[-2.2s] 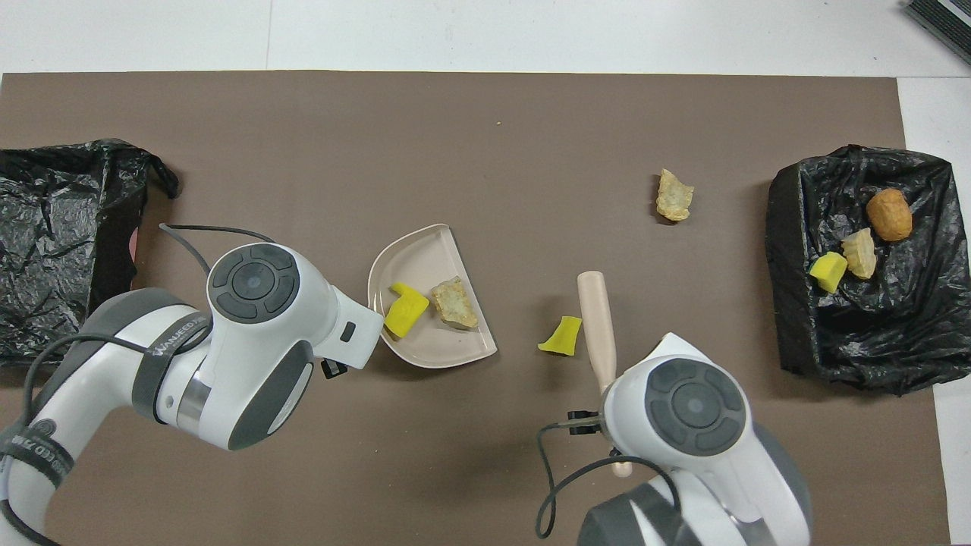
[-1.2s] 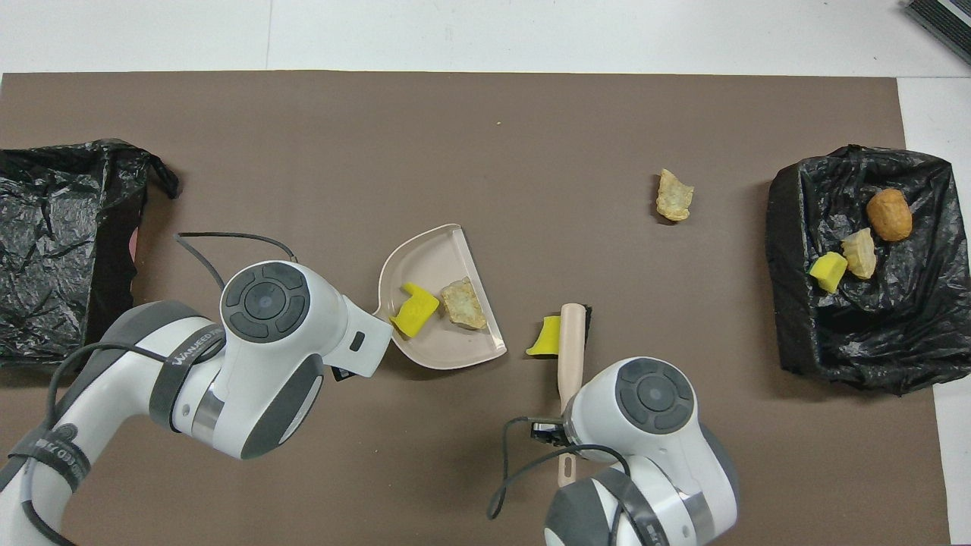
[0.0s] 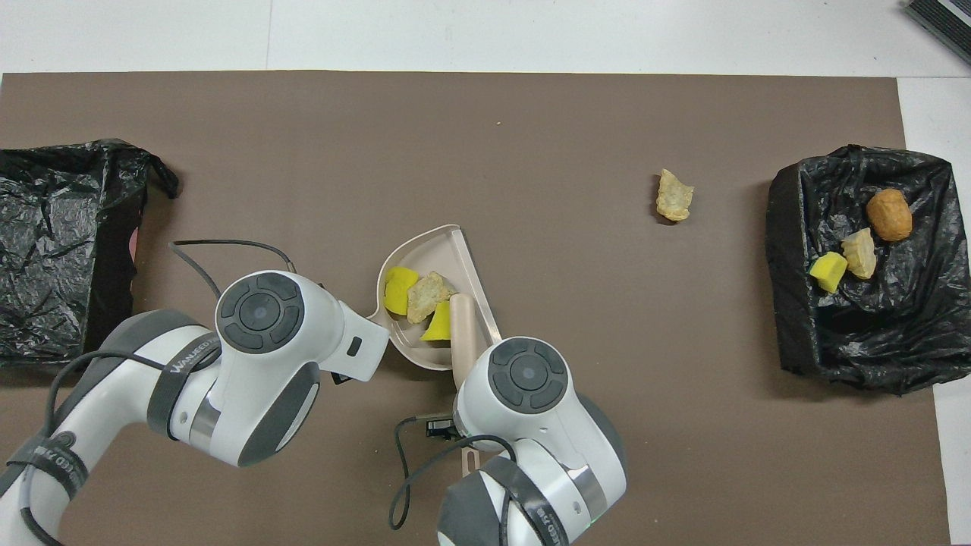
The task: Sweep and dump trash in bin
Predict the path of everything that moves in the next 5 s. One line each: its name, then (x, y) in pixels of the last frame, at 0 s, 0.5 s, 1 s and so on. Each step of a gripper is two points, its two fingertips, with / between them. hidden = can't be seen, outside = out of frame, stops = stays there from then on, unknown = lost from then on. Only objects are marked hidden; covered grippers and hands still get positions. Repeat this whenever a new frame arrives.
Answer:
beige dustpan: (426, 300) (426, 291) (429, 289) (433, 287) (439, 286) (443, 288) (443, 288) (442, 288) (439, 287) (435, 285) (427, 278)
beige hand brush: (467, 391) (501, 372) (543, 347) (603, 303) (685, 240) (716, 229) (635, 259) (553, 294) (513, 321) (492, 344) (502, 342)
larger yellow sponge piece: (399, 290) (403, 285) (404, 285) (407, 284) (413, 283) (419, 285) (419, 285) (418, 285) (414, 283) (408, 279) (405, 264)
small yellow sponge wedge: (439, 322) (462, 310) (470, 309) (478, 306) (486, 303) (490, 305) (490, 305) (488, 303) (473, 310) (451, 323) (448, 310)
pale beige food chunk: (428, 296) (440, 291) (442, 289) (445, 287) (451, 286) (457, 288) (456, 288) (454, 288) (446, 290) (434, 293) (435, 277)
tan food chunk: (674, 196) (674, 196) (674, 196) (674, 196) (676, 196) (676, 198) (601, 225) (522, 259) (483, 283) (461, 302) (467, 296)
robot's left gripper: (344, 342)/(337, 324) (349, 337)/(341, 320) (351, 337)/(342, 320) (352, 336)/(343, 319) (365, 338)/(356, 322) stops
robot's right gripper: (476, 434)/(460, 434) (514, 415)/(498, 417) (552, 388)/(536, 392) (617, 340)/(602, 344) (714, 260)/(697, 263) (737, 257)/(722, 261) (654, 286)/(640, 290) (567, 325)/(553, 329) (522, 356)/(508, 360) (515, 377)/(499, 381) (526, 377)/(510, 381)

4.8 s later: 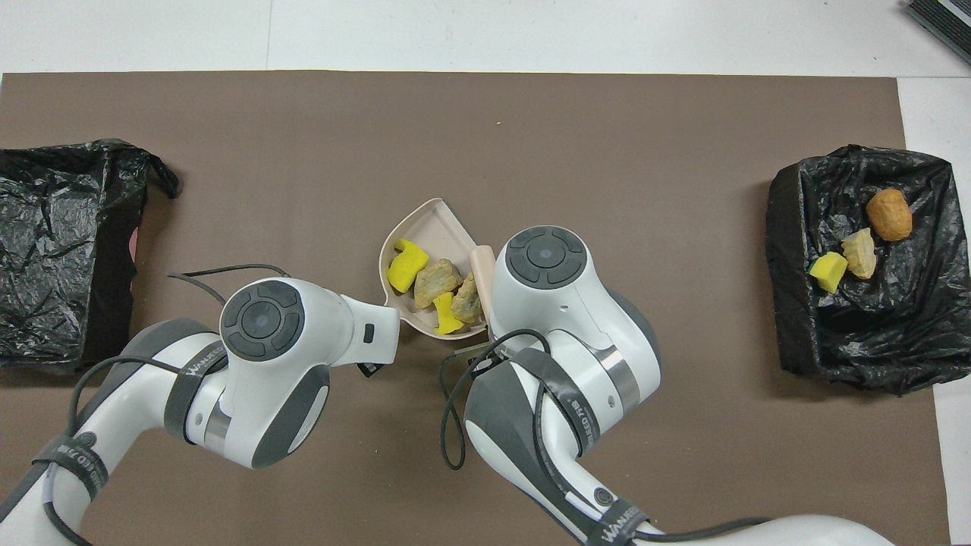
beige dustpan: (429, 281) (423, 275) (416, 269) (383, 242) (281, 197) (86, 167) (4, 217) (0, 262) hidden hidden (0, 235)
beige hand brush: (502, 343) (502, 340) (502, 340) (499, 342) (482, 389) (454, 433) stops
larger yellow sponge piece: (407, 265) (404, 261) (399, 255) (355, 233) (242, 188) (46, 160) hidden hidden hidden hidden hidden
small yellow sponge wedge: (448, 314) (448, 305) (446, 294) (408, 264) (307, 209) (123, 166) (9, 240) hidden (2, 296) (5, 293) hidden
pale beige food chunk: (435, 281) (434, 272) (431, 263) (388, 236) (278, 185) (87, 148) (4, 199) (0, 256) (11, 249) stops
tan food chunk: (467, 300) (466, 290) (469, 268) (430, 235) (325, 174) (137, 128) (35, 205) (19, 251) (50, 252) stops
robot's left gripper: (366, 338)/(355, 323) (368, 337)/(356, 323) (369, 333)/(356, 320) (333, 310)/(319, 299) (228, 273)/(210, 265) (50, 252)/(28, 248) outside outside outside outside outside
robot's right gripper: (524, 377)/(508, 381) (526, 376)/(510, 380) (528, 375)/(511, 379) (517, 383)/(500, 385) (492, 438)/(475, 438) (466, 479)/(449, 480) (463, 483)/(447, 484) (463, 479)/(447, 479) (468, 467)/(441, 467) (503, 428)/(475, 426) (627, 374)/(577, 365)

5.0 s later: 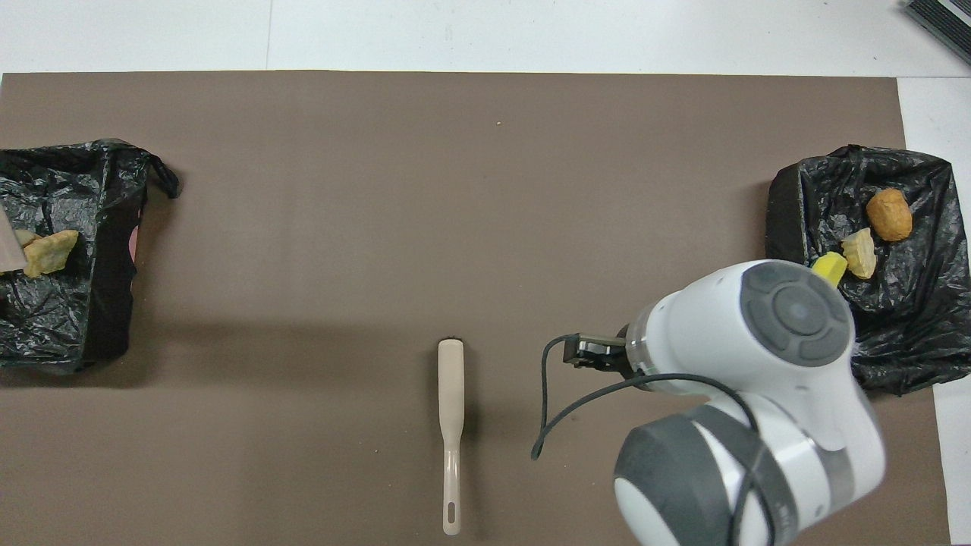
beige dustpan: (0, 235) (76, 172) (243, 178) (376, 202) (453, 225) (479, 246) stops
robot's left gripper: outside outside (220, 259)/(195, 251) (363, 266)/(341, 264) (477, 282)/(458, 284) (487, 307)/(468, 308) (488, 310)/(467, 311) (437, 269)/(379, 279) (331, 263)/(268, 269) (227, 286)/(162, 290) (135, 279)/(66, 283)
robot's right gripper: (632, 372)/(579, 362) (708, 327)/(640, 303) (764, 273)/(689, 259) (816, 241)/(732, 229) (837, 234)/(750, 221) (858, 262)/(767, 248) (861, 265)/(771, 250) (867, 267)/(777, 258) (858, 268)/(771, 258) stops

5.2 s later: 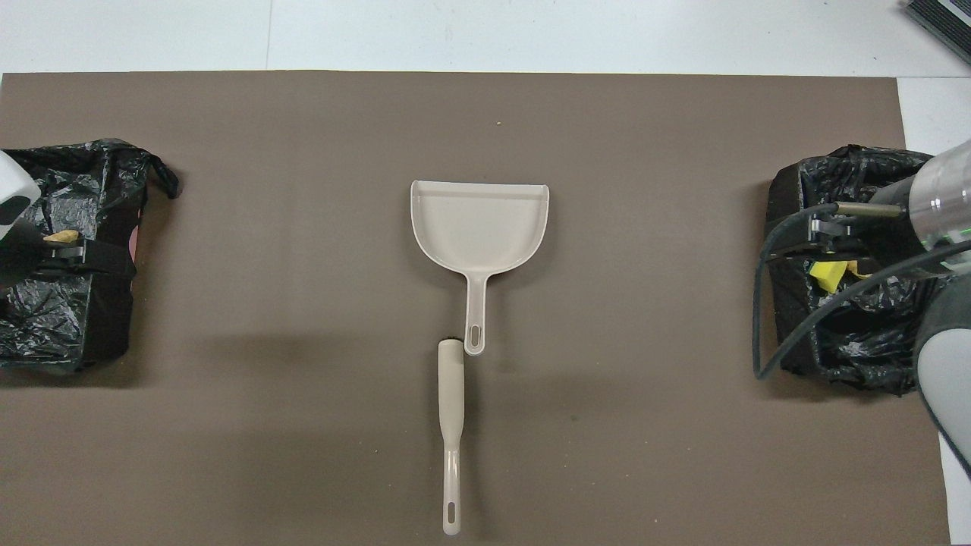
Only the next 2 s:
robot's left gripper: (121, 265)/(49, 269) (84, 250)/outside (74, 259)/outside (78, 272)/outside (80, 281)/outside

